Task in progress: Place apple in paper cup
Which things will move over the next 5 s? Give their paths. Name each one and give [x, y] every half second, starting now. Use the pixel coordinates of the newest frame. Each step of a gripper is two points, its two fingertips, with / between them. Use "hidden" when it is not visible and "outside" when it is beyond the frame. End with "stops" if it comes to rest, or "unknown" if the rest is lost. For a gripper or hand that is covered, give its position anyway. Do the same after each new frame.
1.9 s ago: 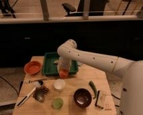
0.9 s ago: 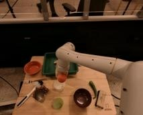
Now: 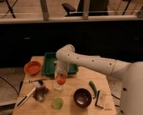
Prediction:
red apple: [61, 80] [61, 81] [61, 82] [61, 82] [61, 82] [61, 83] [61, 84] [61, 85] stops
robot's right gripper: [60, 80]/[59, 80] [61, 81]/[59, 81] [61, 82]/[58, 82] [61, 82]/[58, 83] [61, 83]/[59, 83] [61, 83]/[59, 84] [61, 84]/[59, 85] [60, 85]/[59, 86] stops

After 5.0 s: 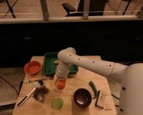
red apple: [61, 85] [61, 85] [61, 85] [61, 85] [61, 85] [61, 84] [61, 84] [61, 82] [64, 81] [66, 81] [66, 81]
white paper cup: [60, 85] [60, 85] [60, 85] [60, 85] [60, 85] [60, 85] [60, 85] [61, 85] [62, 85] [64, 84] [65, 84]
robot's right gripper: [60, 85]/[58, 85] [60, 85]/[58, 85] [60, 85]/[58, 85] [60, 85]/[58, 85] [60, 85]/[57, 85] [63, 85]/[55, 85] [65, 84]/[54, 84] [66, 84]/[55, 83] [68, 84]/[54, 82] [69, 83]/[55, 82] [70, 83]/[56, 81]

